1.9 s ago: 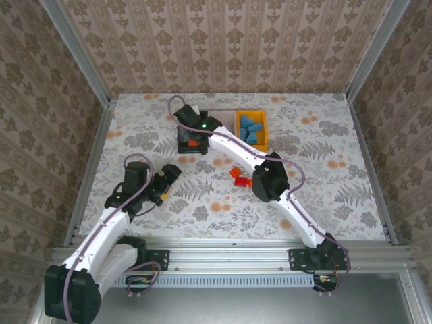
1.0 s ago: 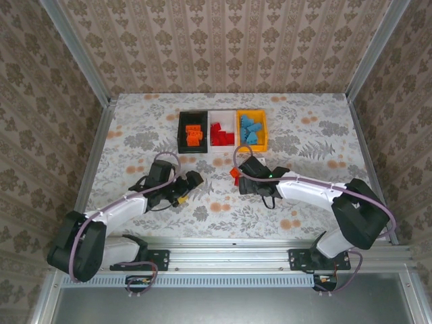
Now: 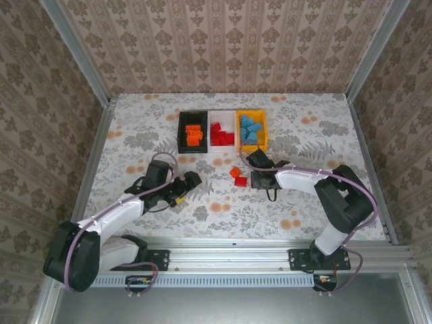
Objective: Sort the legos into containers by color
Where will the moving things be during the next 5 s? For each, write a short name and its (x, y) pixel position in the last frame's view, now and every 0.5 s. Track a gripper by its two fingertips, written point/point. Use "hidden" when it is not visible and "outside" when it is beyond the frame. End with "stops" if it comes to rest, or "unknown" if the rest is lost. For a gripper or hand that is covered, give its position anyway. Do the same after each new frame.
robot's left gripper: (185, 195)/(200, 182) (166, 186)/(178, 169) (169, 189)/(179, 172) (170, 191)/(180, 174) (173, 190)/(184, 174) (190, 194)/(201, 177) (189, 192)/(200, 176) (180, 190)/(190, 173) (178, 196)/(187, 178) (177, 195)/(185, 177) (166, 186)/(172, 168)
robot's right gripper: (257, 181)/(266, 181) (237, 156)/(243, 156) (191, 141)/(197, 139) (187, 135)/(201, 131) (208, 145)/(225, 139) (229, 168)/(243, 163) (232, 169)/(240, 167) (228, 168)/(234, 166) (226, 176)/(239, 171) (229, 175)/(237, 172) (219, 160)/(227, 157)

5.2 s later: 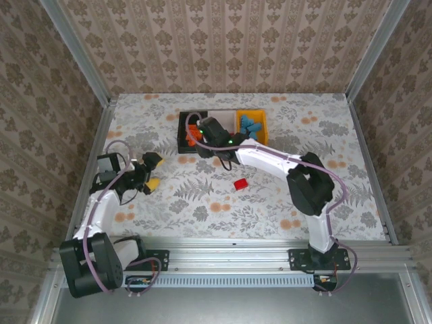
red lego brick: (240, 184) (240, 184) (240, 184) (240, 184) hidden hidden hidden hidden (230, 127) stops
robot's left gripper: (159, 179)/(164, 160) (164, 180)/(168, 162) (165, 182)/(168, 164) (180, 190)/(187, 175) (193, 195)/(204, 181) (189, 194)/(200, 180) (176, 181)/(186, 164) (167, 179)/(177, 163) (149, 150)/(166, 140) (122, 164)/(147, 160) (130, 157)/(153, 156)
robot's right gripper: (202, 146)/(210, 143) (188, 134)/(197, 131) (188, 130)/(202, 124) (232, 177)/(249, 172) (236, 189)/(251, 185) (239, 181)/(248, 179) (228, 146)/(237, 144) (219, 130)/(234, 129) (243, 140)/(267, 135) (263, 151)/(290, 147) (281, 157)/(306, 152)

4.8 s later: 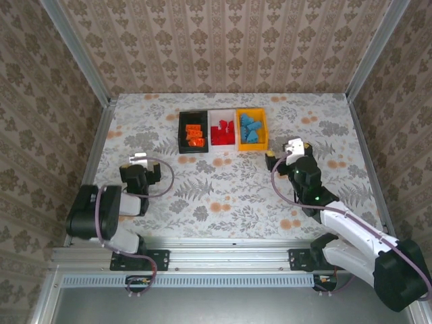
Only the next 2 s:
robot's left gripper: (129, 165)/(152, 164) (128, 152)/(151, 151) stops
robot's right gripper: (271, 150)/(297, 144) (280, 161)/(304, 155) (288, 151)/(312, 150) stops

